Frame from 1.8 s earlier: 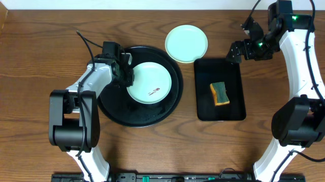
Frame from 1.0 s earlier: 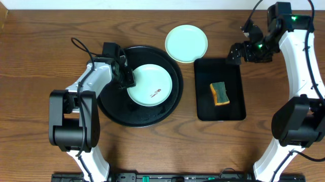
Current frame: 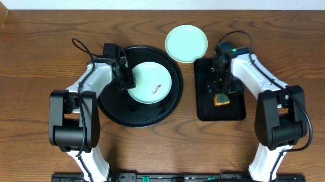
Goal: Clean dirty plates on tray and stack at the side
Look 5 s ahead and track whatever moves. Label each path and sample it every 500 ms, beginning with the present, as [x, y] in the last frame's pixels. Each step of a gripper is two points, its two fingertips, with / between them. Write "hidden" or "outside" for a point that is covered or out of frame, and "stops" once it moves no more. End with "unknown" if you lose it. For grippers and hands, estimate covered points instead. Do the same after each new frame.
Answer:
robot's left gripper: [127, 87]/[135, 85] [127, 88]/[135, 85] [127, 88]/[135, 85] [129, 81]/[134, 80] [130, 84]/[131, 84] [125, 87]/[129, 85] [122, 87]/[132, 83] [124, 83]/[128, 81] [123, 86]/[130, 84] stops
robot's right gripper: [212, 98]/[231, 95] [216, 102]/[225, 100] [214, 93]/[221, 91] [215, 94]/[221, 92] [217, 93]/[219, 93] [218, 93]/[218, 93] [219, 91]/[219, 91] [222, 91]/[222, 91] stops

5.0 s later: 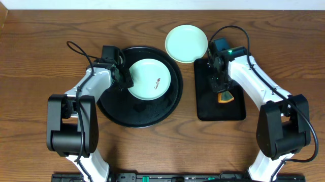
green and yellow sponge: [223, 92] [222, 92] [221, 93] [220, 94] [220, 95] [221, 93] [222, 93] [220, 93] [222, 94] [212, 72] [191, 73]
robot's left gripper: [123, 86]/[131, 83] [123, 86]/[131, 83] [123, 86]/[131, 83] [123, 86]/[131, 83] [123, 86]/[131, 83] [123, 86]/[131, 83] [122, 82]/[131, 78] [122, 82]/[131, 79] [126, 80]/[127, 80] stops
robot's right gripper: [222, 89]/[222, 89] [221, 89]/[221, 89] [218, 92]/[223, 91] [214, 93]/[225, 90] [218, 96]/[222, 95] [223, 93]/[223, 93] [223, 93]/[223, 93] [221, 94]/[221, 94] [223, 93]/[223, 93] [210, 69]/[210, 69] [158, 58]/[158, 58]

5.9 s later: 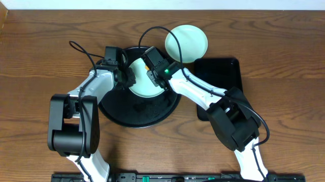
green and yellow sponge: [153, 74] [154, 71] [154, 73] [154, 75] [151, 75] [147, 75] [145, 77] [146, 81] [146, 85] [143, 89] [150, 81]
robot's right gripper: [156, 73]/[165, 67] [157, 69]/[162, 66] [159, 71]/[160, 71] [159, 77]/[159, 77] [155, 82]/[155, 82] [148, 85]/[148, 85] [159, 69]/[159, 69] [153, 80]/[153, 80] [151, 87]/[151, 87] [146, 89]/[146, 89] [156, 83]/[156, 83]

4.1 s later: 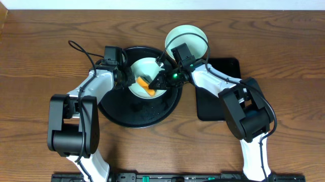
green and yellow sponge: [146, 85] [143, 90] [154, 77] [170, 72] [185, 76] [218, 92] [217, 97] stops
robot's left gripper: [128, 81]/[129, 80] [128, 81]/[129, 80] [128, 81]/[129, 80] [128, 81]/[129, 80] [126, 81]/[132, 79] [125, 81]/[133, 79] [123, 82]/[136, 78] [108, 84]/[125, 79] [109, 99]/[127, 93] [108, 100]/[129, 95] [90, 101]/[113, 92]
robot's right gripper: [150, 87]/[150, 87] [147, 91]/[147, 91] [160, 79]/[160, 79] [158, 71]/[158, 71] [189, 79]/[189, 79] [219, 92]/[219, 92] [214, 95]/[225, 95] [186, 60]/[198, 57] [160, 65]/[169, 59] [159, 69]/[166, 65] [161, 68]/[161, 68]

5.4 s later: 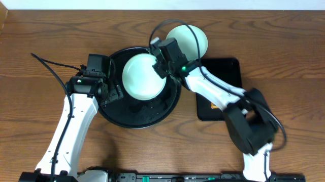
pale green plate with red stain: [144, 77] [147, 71] [146, 66] [146, 65] [154, 59] [180, 33] [185, 37] [185, 42] stops
robot's right gripper: [158, 58]/[158, 58] [154, 53]/[154, 53] [154, 51]/[154, 51] [153, 52]/[153, 52] [173, 41]/[173, 41] [204, 26]/[204, 26] [204, 33]/[206, 33] [212, 36]/[224, 38] [225, 59]/[248, 63] [225, 59]/[248, 63] [231, 56]/[255, 59]

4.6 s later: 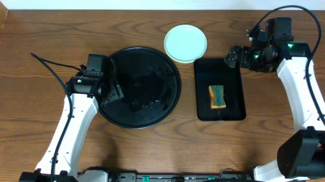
robot's left gripper: [90, 101]/[113, 92] [90, 101]/[113, 92] [90, 101]/[113, 92] [90, 101]/[113, 92] [90, 101]/[113, 92] [90, 101]/[113, 92] [90, 101]/[113, 92] [90, 101]/[113, 92] [89, 100]/[113, 91] [60, 105]/[87, 91] [59, 119]/[80, 105]
robot's right gripper: [225, 59]/[248, 63] [236, 53]/[262, 53] [251, 75]/[290, 65] [244, 99]/[279, 92] [233, 105]/[263, 99] [238, 105]/[267, 101] stops

